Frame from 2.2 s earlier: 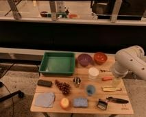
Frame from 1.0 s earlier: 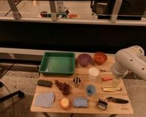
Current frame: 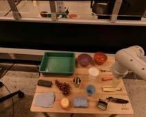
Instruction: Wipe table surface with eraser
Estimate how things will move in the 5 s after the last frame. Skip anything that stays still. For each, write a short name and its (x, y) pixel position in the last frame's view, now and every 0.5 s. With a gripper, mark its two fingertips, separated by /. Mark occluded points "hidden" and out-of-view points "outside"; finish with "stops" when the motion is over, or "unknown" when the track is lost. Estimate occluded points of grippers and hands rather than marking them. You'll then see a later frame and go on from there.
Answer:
robot's right gripper: (114, 86)/(110, 69) (112, 88)/(107, 71) (99, 91)/(93, 74) (83, 93)/(77, 77) (83, 94)/(77, 77) (80, 95)/(73, 78) (63, 97)/(57, 81) (55, 97)/(48, 81) (51, 95)/(45, 80) (50, 95)/(44, 80) (50, 95)/(44, 80)

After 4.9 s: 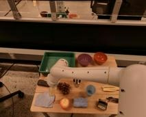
black eraser: (45, 83) (45, 83) (45, 83) (45, 83) (45, 83) (45, 83) (45, 83) (45, 83) (43, 82) (43, 82) (42, 82)
robot's right gripper: (50, 95)/(44, 80) (46, 95)/(40, 81) (45, 93)/(38, 79) (46, 91)/(40, 77) (45, 90)/(39, 77) (45, 89)/(39, 76) (47, 89)/(41, 76) (47, 89)/(41, 76) (45, 87)/(41, 78) (45, 87)/(41, 78) (43, 85)/(41, 80)

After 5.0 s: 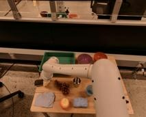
black eraser: (42, 82) (43, 83) (46, 84) (45, 83) (41, 81) (39, 84) (42, 85) (45, 83) (42, 82) (42, 85) (42, 88)
robot's right gripper: (43, 85)/(41, 80) (42, 82)/(42, 81) (47, 83)/(46, 81) (45, 82)/(44, 80) (42, 80)/(41, 79) (40, 83)/(39, 82) (43, 85)/(42, 83) (46, 83)/(45, 81) (42, 81)/(41, 79) (41, 83)/(40, 81) (43, 88)/(42, 86)

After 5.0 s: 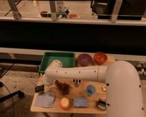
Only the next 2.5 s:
black eraser: (42, 88) (47, 83) (45, 82) (42, 82) (42, 84) (46, 86)
robot's right gripper: (43, 88)/(42, 86) (47, 83)/(47, 82) (45, 81)/(45, 79) (41, 81)/(41, 80) (42, 84)/(41, 82) (47, 85)/(47, 83)

